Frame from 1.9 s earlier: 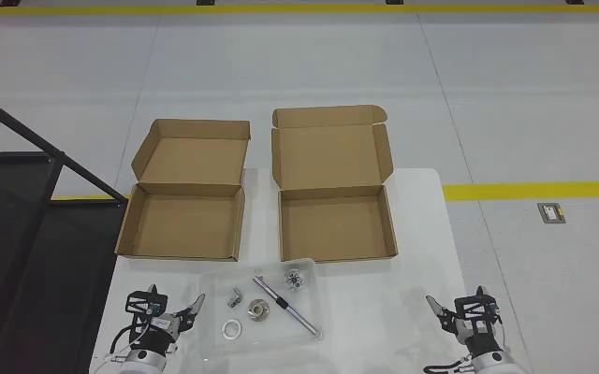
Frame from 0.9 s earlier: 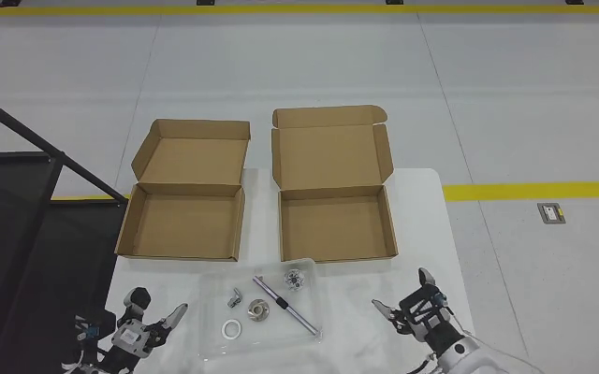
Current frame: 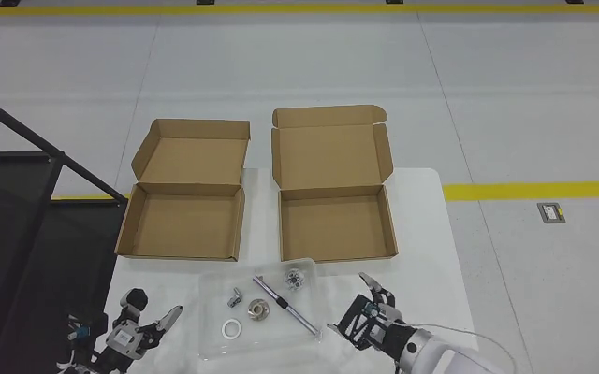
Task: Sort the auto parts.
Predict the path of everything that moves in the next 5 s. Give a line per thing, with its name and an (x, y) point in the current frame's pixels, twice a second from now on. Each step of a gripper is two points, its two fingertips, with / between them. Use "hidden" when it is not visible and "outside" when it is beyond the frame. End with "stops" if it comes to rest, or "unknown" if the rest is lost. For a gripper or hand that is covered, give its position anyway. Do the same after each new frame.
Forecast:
round perforated metal hub: (295, 279) (295, 279) (295, 279) (295, 279) (295, 277) (293, 277) (287, 283) hidden (287, 274) (269, 274) (279, 255)
robot's right gripper: (327, 332)/(365, 273) (289, 326)/(304, 261) (284, 323)/(298, 262) (276, 323)/(296, 267) (274, 314)/(301, 266) (267, 323)/(293, 273) (269, 323)/(298, 273) (269, 312)/(298, 266) (271, 298)/(289, 271) (258, 292)/(270, 271) (259, 289)/(271, 267)

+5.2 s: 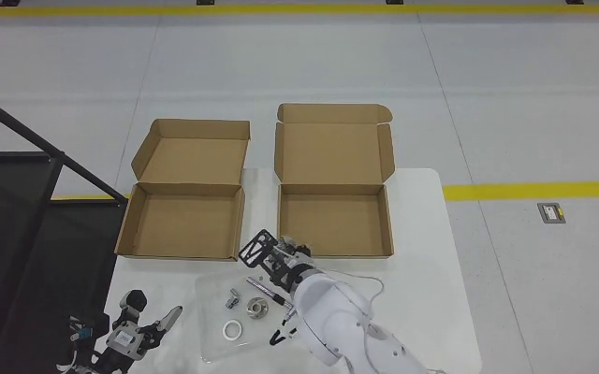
round perforated metal hub: (286, 246) (308, 205) hidden hidden hidden (316, 217) stops
robot's right gripper: (269, 260)/(286, 242) (297, 210)/(314, 201) (305, 217)/(321, 209) (296, 223)/(335, 205) (267, 211)/(308, 185) (260, 294)/(285, 236) (265, 312)/(281, 251) (268, 310)/(273, 284) (271, 313)/(276, 286) (272, 316)/(280, 289) (272, 310)/(279, 291)

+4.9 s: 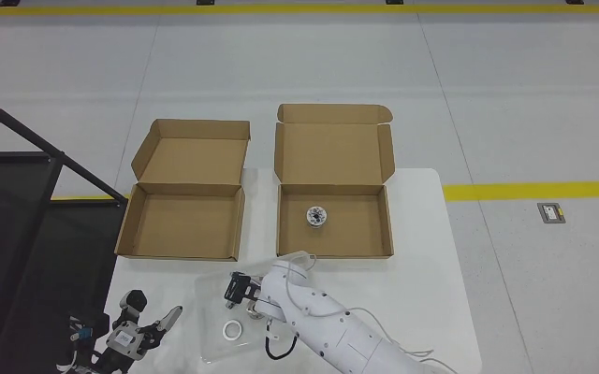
metal rod with black band: (282, 301) hidden (279, 293) (278, 276) (308, 246) (345, 220) (354, 221) (352, 226) stops
robot's left gripper: (138, 292)/(184, 313) (138, 292)/(184, 313) (138, 292)/(184, 313) (137, 292)/(184, 313) (138, 292)/(184, 313) (138, 292)/(184, 313) (138, 292)/(184, 313) (138, 292)/(184, 313) (137, 291)/(184, 312) (162, 314)/(201, 369) (181, 331)/outside
robot's right gripper: (271, 312)/(280, 289) (275, 299)/(275, 298) (265, 294)/(266, 293) (274, 271)/(274, 270) (298, 250)/(299, 249) (337, 212)/(337, 211) (341, 215)/(342, 214) (346, 223)/(346, 222) (333, 228)/(353, 206) (316, 227)/(340, 199) (308, 239)/(347, 195)

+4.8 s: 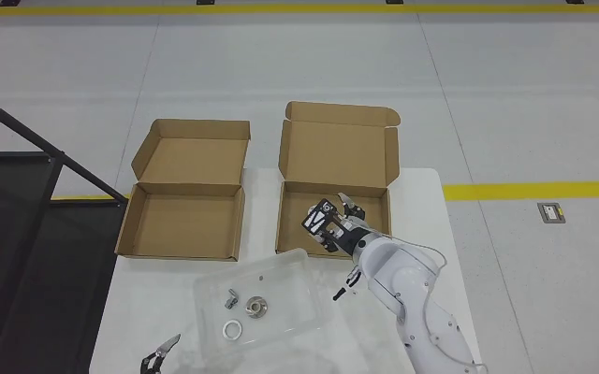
small metal elbow fitting: (231, 299) (231, 295) (231, 290) stops
metal ring washer: (232, 330) (230, 325) (227, 320) (226, 316) (226, 316) (226, 316) hidden hidden hidden hidden hidden
robot's left gripper: (176, 334)/outside (180, 321)/(218, 367) (167, 312)/(209, 353) (147, 305)/(201, 352) (206, 275)/(249, 327) (209, 277)/(251, 329) (219, 278)/(247, 336) (239, 278)/(255, 317) (243, 289)/(254, 315) (246, 289)/(257, 312) (249, 290)/(257, 309)
robot's right gripper: (309, 239)/(346, 196) (305, 246)/(342, 200) (302, 254)/(335, 204) (297, 277)/(324, 220) (315, 318)/(343, 263) (315, 317)/(343, 262) (337, 314)/(374, 263) (350, 314)/(393, 265) stops

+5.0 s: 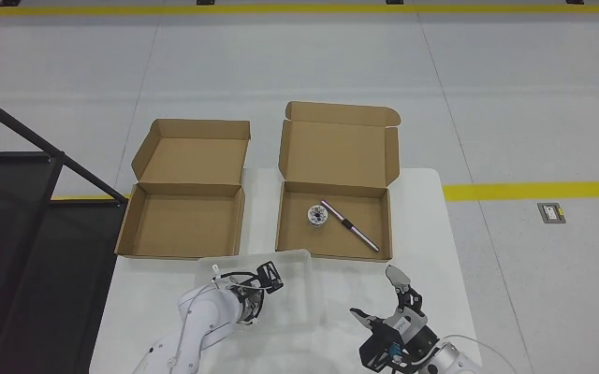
steel flange: (252, 298) (253, 294) (242, 283) (179, 252) (164, 240) (173, 232) (184, 223) (189, 220) stops
robot's left gripper: (249, 290)/(257, 309) (252, 294)/(255, 303) (243, 281)/(248, 290) (162, 244)/(171, 249) (163, 244)/(173, 249) (170, 214)/(179, 216) (184, 219)/(192, 222) (163, 201)/(204, 213) (188, 232)/(224, 276) (215, 258)/(241, 312) (220, 273)/(242, 323)

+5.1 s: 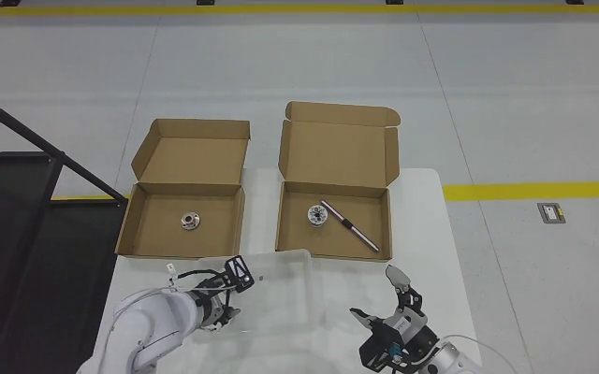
small metal elbow fitting: (230, 286) (230, 286) (230, 286) (231, 285) (233, 280) (222, 265) (204, 246) (203, 232) (207, 220) (210, 209) hidden
robot's left gripper: (222, 277)/(241, 319) (221, 278)/(235, 301) (221, 280)/(234, 300) (220, 285)/(232, 301) (230, 288)/(230, 288) (220, 275)/(220, 276) (200, 252)/(200, 252) (196, 235)/(197, 236) (207, 214)/(208, 214) (205, 215)/(216, 218) (193, 200)/(229, 217)

